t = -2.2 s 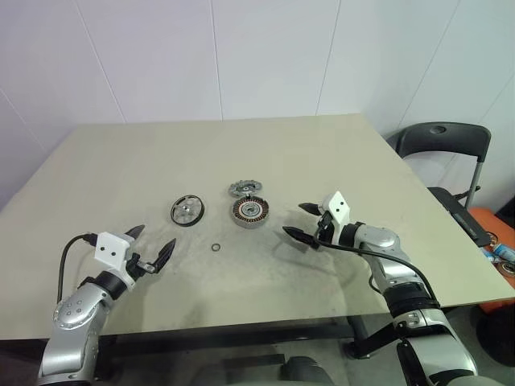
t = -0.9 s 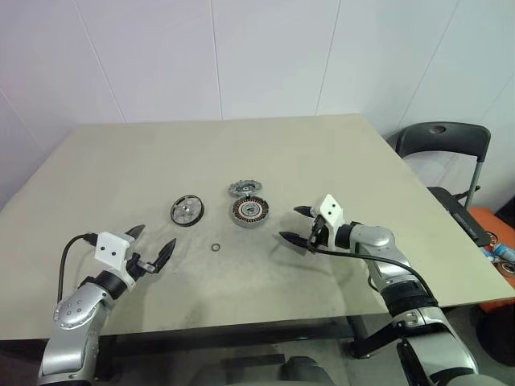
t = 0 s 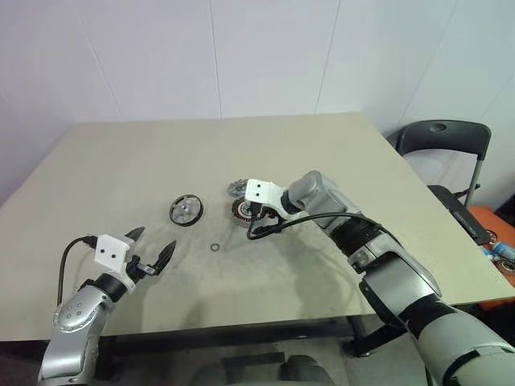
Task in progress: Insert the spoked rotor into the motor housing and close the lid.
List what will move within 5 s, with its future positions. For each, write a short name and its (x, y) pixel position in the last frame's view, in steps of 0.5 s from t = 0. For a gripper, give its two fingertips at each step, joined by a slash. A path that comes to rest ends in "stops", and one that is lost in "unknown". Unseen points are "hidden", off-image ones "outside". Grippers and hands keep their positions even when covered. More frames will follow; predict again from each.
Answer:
motor housing with copper coils: (249, 211) (244, 212) (240, 215) (237, 226) (237, 231) (237, 232) (237, 232) (237, 232) (238, 237) (238, 249) (236, 255)
gray motor lid: (244, 188) (237, 190) (233, 194) (229, 202) (230, 204) (229, 205) (229, 205) (229, 206) (224, 210) (223, 220) (222, 225)
right gripper: (253, 211)/(249, 233) (245, 214)/(243, 234) (241, 217)/(238, 234) (239, 226)/(236, 240) (238, 238)/(234, 249) (243, 233)/(239, 251) (244, 232)/(241, 250) (243, 234)/(241, 248) (245, 240)/(243, 253) (249, 252)/(246, 267) (248, 244)/(247, 268)

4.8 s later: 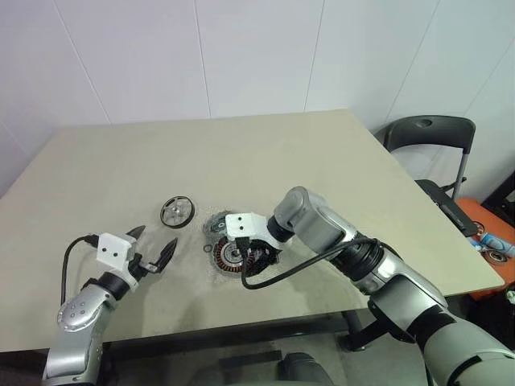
motor housing with copper coils: (235, 256) (238, 253) (239, 253) (239, 253) (240, 253) (245, 253) (247, 254) stops
small metal washer: (208, 249) (211, 247) (211, 247) (212, 247) (213, 247) (218, 245) (221, 247) (224, 249) (216, 263) (220, 253) (244, 245)
spoked rotor: (177, 212) (182, 211) (182, 211) (183, 211) stops
left gripper: (146, 225)/(178, 237) (164, 234)/(192, 249) (175, 236)/(203, 250) (184, 239)/(212, 254) (192, 235)/(217, 253) (201, 231)/(223, 248) (211, 236)/(225, 249) (220, 242)/(228, 250) (213, 257)/(219, 263) (216, 248)/(221, 253) (243, 241)/(245, 248)
right gripper: (250, 258)/(246, 275) (244, 224)/(248, 257) (255, 216)/(255, 248) (266, 209)/(262, 240) (269, 208)/(266, 239) (271, 209)/(268, 239) (271, 208)/(267, 238) (271, 207)/(267, 237) (270, 206)/(266, 236) (270, 206)/(266, 236) (277, 203)/(272, 232)

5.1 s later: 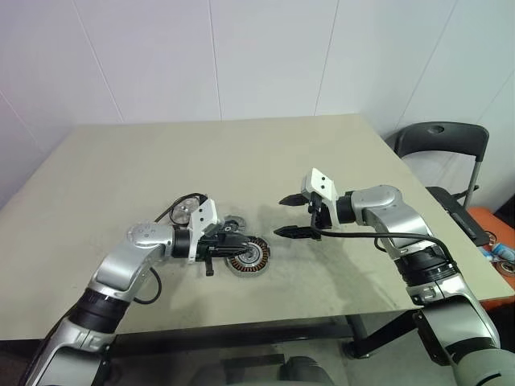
small metal washer: (249, 244) (253, 247) (253, 253) (252, 253) (248, 253) stops
left gripper: (249, 240)/(250, 248) (253, 242)/(255, 250) (255, 246)/(256, 256) (254, 244)/(255, 255) (245, 222)/(249, 244) (205, 206)/(219, 234) (165, 226)/(187, 250) (156, 234)/(180, 255) (159, 234)/(183, 254) (156, 237)/(181, 251) (156, 239)/(180, 241)
right gripper: (278, 203)/(274, 232) (280, 202)/(273, 231) (278, 203)/(272, 232) (278, 203)/(272, 232) (277, 204)/(271, 233) (266, 215)/(263, 235) (250, 235)/(251, 241) (243, 244)/(244, 248) (240, 238)/(241, 243) (250, 229)/(252, 243) (265, 224)/(267, 250)

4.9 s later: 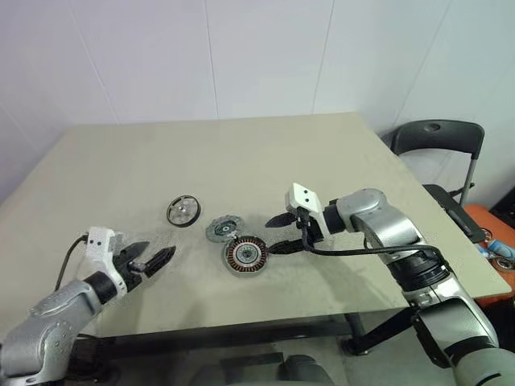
spoked rotor: (183, 211) (183, 211) (184, 211) (185, 211) (188, 210) (193, 207) (192, 207) (192, 203) (208, 211) (229, 217) (256, 225)
left gripper: (150, 242)/(176, 246) (180, 229)/(197, 219) (185, 222)/(194, 213) (188, 217)/(194, 210) (193, 211)/(197, 206) (192, 211)/(195, 206) (195, 206)/(197, 200) (193, 210)/(195, 205) (206, 222)/(209, 216) (223, 229)/(228, 224) (245, 238)/(249, 233)
right gripper: (265, 225)/(267, 250) (264, 217)/(266, 249) (266, 216)/(266, 249) (281, 208)/(277, 236) (291, 203)/(284, 229) (290, 203)/(283, 229) (288, 203)/(282, 230) (288, 204)/(282, 231) (289, 205)/(284, 232) (304, 222)/(299, 250) (310, 222)/(305, 253)

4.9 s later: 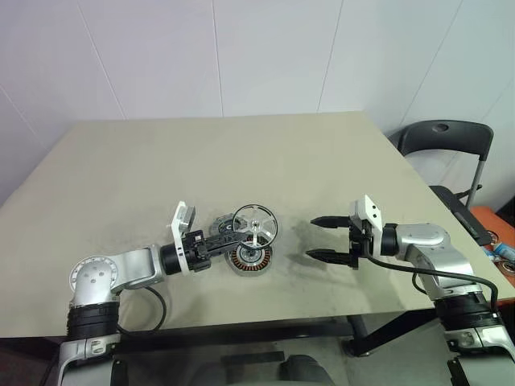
spoked rotor: (255, 227) (258, 220) (254, 228) (249, 235) (251, 239) (252, 250) (251, 252) stops
left gripper: (245, 239)/(249, 234) (245, 233)/(251, 228) (242, 241)/(247, 235) (239, 247)/(245, 240) (239, 250)/(245, 243) (235, 258)/(244, 240) (219, 251)/(229, 242) (190, 213)/(208, 228) (179, 213)/(200, 236) (175, 219)/(197, 243) (166, 218)/(189, 241)
right gripper: (310, 222)/(305, 253) (309, 224)/(306, 257) (308, 224)/(305, 257) (307, 224)/(303, 258) (306, 224)/(302, 257) (305, 224)/(301, 257) (294, 223)/(292, 253) (262, 228)/(261, 236) (249, 241)/(250, 245) (247, 241)/(248, 245) (256, 237)/(265, 259)

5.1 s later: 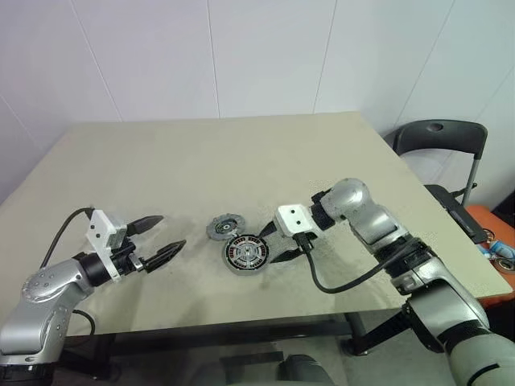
motor housing with copper coils: (246, 254) (244, 254) (242, 254) (242, 252) (237, 251) (229, 255) (230, 255) (230, 256) (229, 256) stops
gray motor lid: (226, 227) (224, 227) (222, 228) (236, 224) (255, 222) (252, 226) (252, 227) (253, 228) (251, 228) (248, 228) (248, 225)
spoked rotor: (247, 253) (245, 253) (243, 253) (242, 250) (237, 250) (229, 253) (230, 254) (230, 254) (229, 254) stops
right gripper: (258, 236)/(270, 262) (259, 238)/(277, 261) (260, 244)/(278, 257) (257, 249)/(261, 258) (246, 254)/(247, 265) (239, 256)/(239, 267) (249, 245)/(252, 251) (259, 233)/(266, 236) (255, 232)/(272, 241) (246, 226)/(266, 237) (239, 220)/(259, 234)

